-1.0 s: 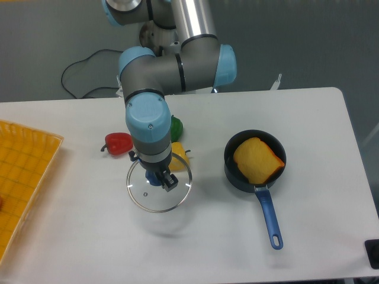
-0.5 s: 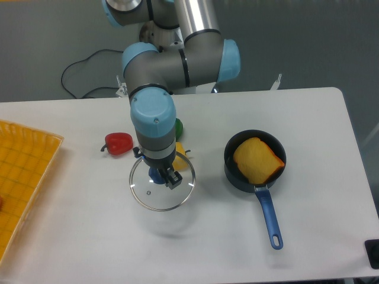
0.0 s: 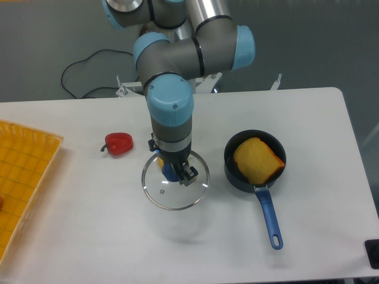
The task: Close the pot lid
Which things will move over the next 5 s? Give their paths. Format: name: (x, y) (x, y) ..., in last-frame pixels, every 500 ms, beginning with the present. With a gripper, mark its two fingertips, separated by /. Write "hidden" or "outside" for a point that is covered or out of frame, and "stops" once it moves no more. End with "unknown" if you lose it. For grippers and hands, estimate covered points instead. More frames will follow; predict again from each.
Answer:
glass lid with blue knob: (175, 179) (191, 176) (213, 171) (237, 164) (254, 159) (260, 155) (260, 154) (259, 155) stops
gripper: (181, 179)/(170, 164) (193, 177)/(182, 162) (216, 172)/(205, 158) (243, 163)/(233, 148) (261, 161)/(252, 146) (268, 156)/(259, 141) stops

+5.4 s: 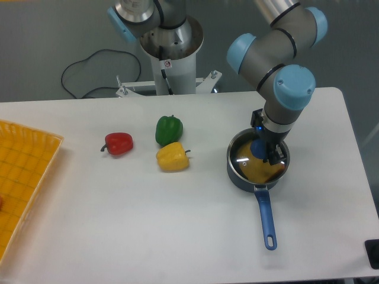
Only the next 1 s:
gripper: (265, 158)/(257, 141) (270, 161)/(257, 134) (263, 160)/(250, 130)

